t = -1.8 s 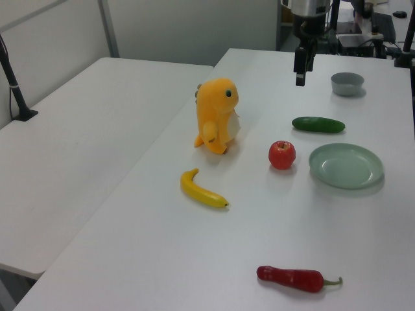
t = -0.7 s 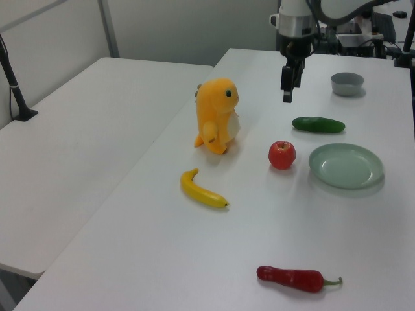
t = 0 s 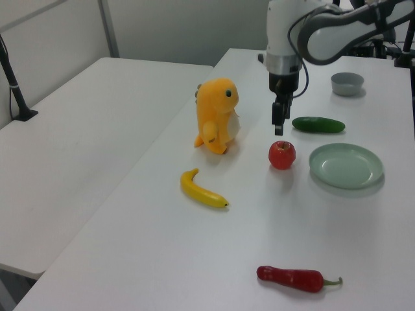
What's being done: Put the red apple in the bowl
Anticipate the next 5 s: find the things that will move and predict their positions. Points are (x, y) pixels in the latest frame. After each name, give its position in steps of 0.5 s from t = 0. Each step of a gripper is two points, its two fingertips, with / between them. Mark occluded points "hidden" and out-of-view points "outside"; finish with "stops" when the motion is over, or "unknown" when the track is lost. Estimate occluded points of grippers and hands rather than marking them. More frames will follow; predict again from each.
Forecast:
red apple: (282, 155) (282, 155) (282, 155) (282, 156) (281, 157) (281, 157) (279, 149) (280, 131) (291, 108) (305, 79) (331, 56)
gripper: (286, 121)/(279, 136) (285, 134)/(280, 151) (286, 142)/(282, 159) (286, 141)/(282, 159) (286, 143)/(283, 161) (286, 148)/(283, 161) (285, 146)/(282, 159) (283, 121)/(279, 133) (297, 101)/(293, 113) (314, 72)/(306, 82) (341, 49)/(331, 57)

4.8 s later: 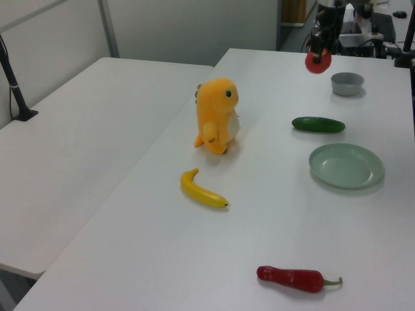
red apple: (318, 60) (347, 52) (343, 60) (340, 70) (345, 74) (351, 78) stops
gripper: (328, 55)/(318, 64) (358, 46)/(348, 54) (351, 56)/(342, 65) (350, 65)/(341, 74) (354, 67)/(343, 77) (355, 65)/(342, 77) (348, 54)/(334, 66) (327, 47)/(311, 56) (308, 65)/(294, 75) (304, 70)/(292, 82) (305, 74)/(296, 87)

